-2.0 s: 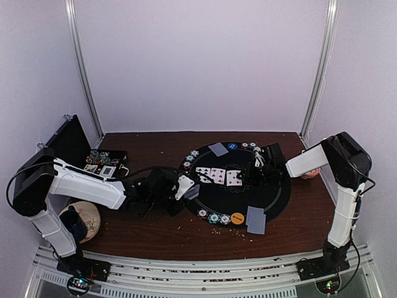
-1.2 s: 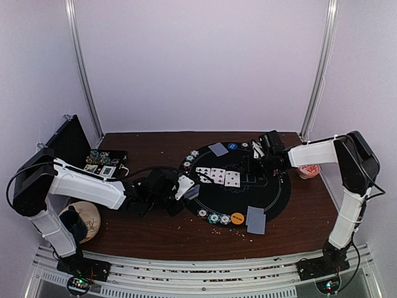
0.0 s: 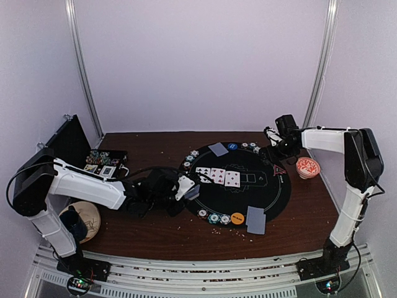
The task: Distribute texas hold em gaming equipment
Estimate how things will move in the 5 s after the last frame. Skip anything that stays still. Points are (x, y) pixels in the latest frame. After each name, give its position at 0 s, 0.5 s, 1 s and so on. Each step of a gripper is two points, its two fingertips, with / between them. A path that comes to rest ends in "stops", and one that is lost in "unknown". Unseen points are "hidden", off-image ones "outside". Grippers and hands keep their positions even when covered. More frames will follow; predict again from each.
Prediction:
red and black triangular marker: (279, 171) hidden hidden hidden hidden hidden (270, 168) stops
right gripper: (262, 153)/(270, 165) (266, 158)/(274, 169) (271, 164)/(278, 173) (272, 166)/(279, 174) (273, 166)/(280, 174) (271, 166)/(278, 173) (268, 165)/(275, 173) (265, 162)/(273, 169) (260, 162)/(272, 166) (261, 166)/(272, 168) (263, 168)/(272, 169)

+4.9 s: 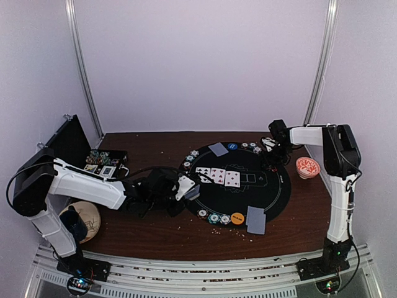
red and black triangular marker: (271, 168) (271, 168) (255, 161) (238, 154) (239, 155) (239, 152) (240, 151) (241, 150) (241, 150) hidden hidden
right gripper: (263, 168)/(272, 169) (264, 168)/(272, 169) (248, 161)/(257, 162) (232, 154)/(241, 156) (233, 155)/(242, 157) (233, 153)/(243, 155) (233, 153)/(244, 155) (233, 136)/(243, 140) (225, 136)/(234, 141) (207, 167)/(218, 172) (200, 178)/(211, 182)

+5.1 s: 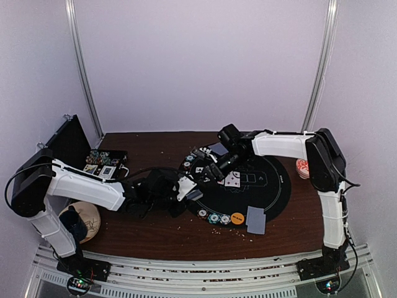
blue-backed playing card: (194, 193) (195, 195) (195, 195) (196, 194) (197, 195) (198, 196) (198, 196) (206, 191) (227, 178) (249, 168) (254, 171)
right gripper: (200, 178)/(210, 183) (195, 184)/(204, 189) (195, 188)/(203, 192) (198, 187)/(204, 190) (201, 187)/(206, 190) (200, 189)/(208, 192) (201, 190)/(207, 193) (208, 183)/(212, 185) (231, 171)/(233, 174) (254, 166)/(256, 168) (258, 169)/(260, 172)

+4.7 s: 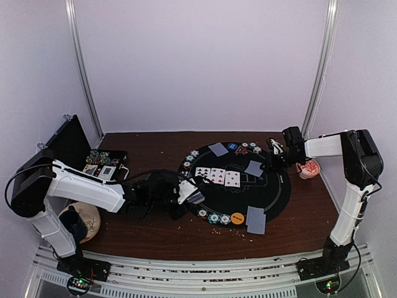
blue-backed playing card: (254, 168) (253, 173) (251, 177) (250, 178) stops
right gripper: (260, 166)/(262, 169) (257, 172)/(259, 175) (254, 178)/(256, 181) (253, 177)/(256, 180) (252, 167)/(256, 172) (245, 162)/(249, 168) (207, 178)/(211, 182) (201, 187)/(206, 191) (196, 191)/(202, 195) (195, 191)/(202, 195) (199, 189)/(205, 192)

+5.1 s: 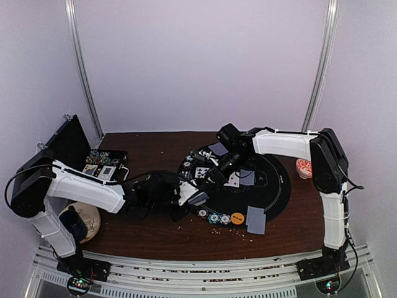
blue-backed playing card: (198, 197) (199, 198) (199, 198) (204, 195) (226, 176) (263, 165) (273, 170) (273, 175) (270, 177) (268, 178) (267, 179)
right gripper: (200, 188)/(205, 191) (201, 189)/(206, 192) (201, 190)/(206, 193) (208, 187)/(211, 189) (233, 169)/(236, 171) (269, 160)/(271, 164) (279, 167)/(280, 170) (275, 175)/(277, 177) (272, 179)/(275, 181) (270, 181)/(273, 184) (268, 182)/(270, 185)

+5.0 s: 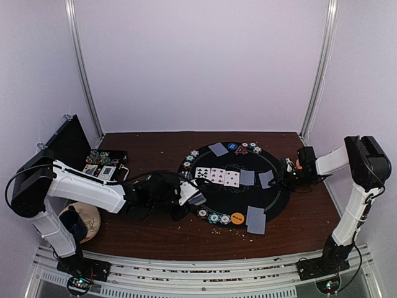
deck of blue-backed cards: (197, 199) (197, 199) (197, 199) (199, 197) (210, 192) (220, 185) (216, 180) (216, 177) (225, 178) (242, 180) (251, 179)
left gripper: (198, 190)/(194, 206) (198, 190)/(194, 206) (199, 191)/(194, 206) (202, 188)/(197, 203) (214, 182)/(208, 198) (225, 174)/(217, 191) (224, 167)/(214, 186) (226, 163)/(216, 182) (235, 164)/(225, 183) (252, 167)/(241, 185) (260, 166)/(249, 184)
right gripper: (268, 183)/(270, 185) (264, 180)/(267, 183) (261, 178)/(263, 181) (266, 169)/(269, 173) (274, 158)/(276, 162) (281, 150)/(283, 154) (285, 146)/(288, 150) stops

